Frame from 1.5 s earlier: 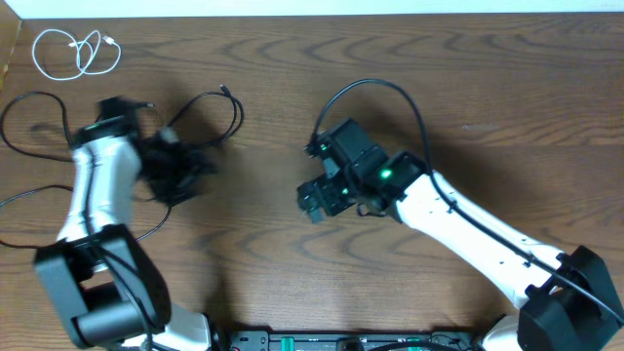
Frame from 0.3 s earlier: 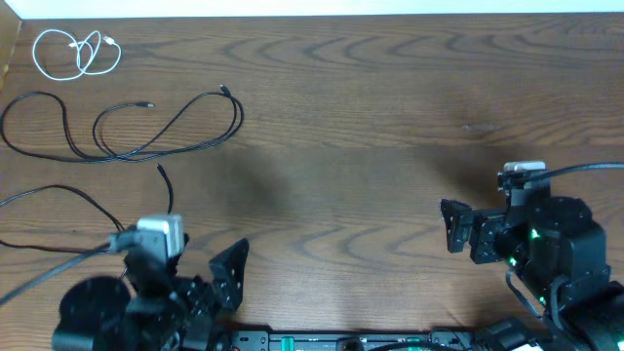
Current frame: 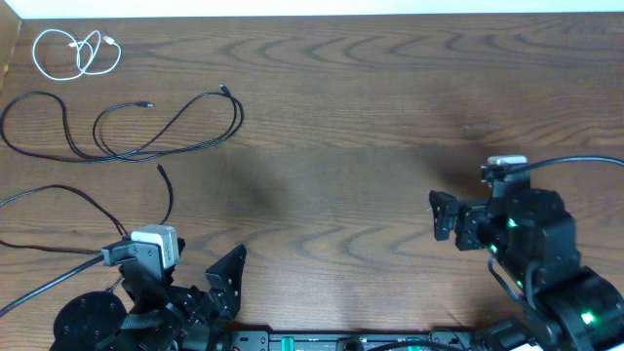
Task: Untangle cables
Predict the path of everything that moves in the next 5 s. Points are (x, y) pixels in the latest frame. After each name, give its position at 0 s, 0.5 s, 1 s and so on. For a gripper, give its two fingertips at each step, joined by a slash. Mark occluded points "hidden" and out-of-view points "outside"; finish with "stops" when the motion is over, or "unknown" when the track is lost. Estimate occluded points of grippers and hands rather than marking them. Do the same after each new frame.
robot's right gripper: (433, 194)/(488, 189) (424, 198)/(477, 194) (425, 204)/(478, 200) (441, 200)/(493, 203) (482, 189)/(532, 199) (486, 192)/(536, 202) (470, 196)/(524, 196) stops

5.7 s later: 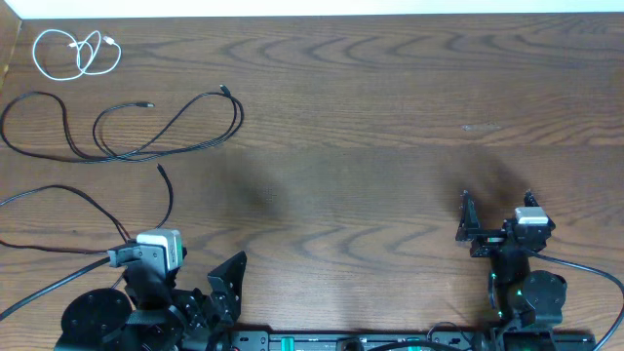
robot's left gripper: (186, 250)/(242, 255) (180, 211)/(235, 213) (192, 195)/(246, 205) (195, 190)/(248, 201) (189, 188)/(241, 195) (179, 201)/(227, 195) (175, 202)/(224, 195) stops

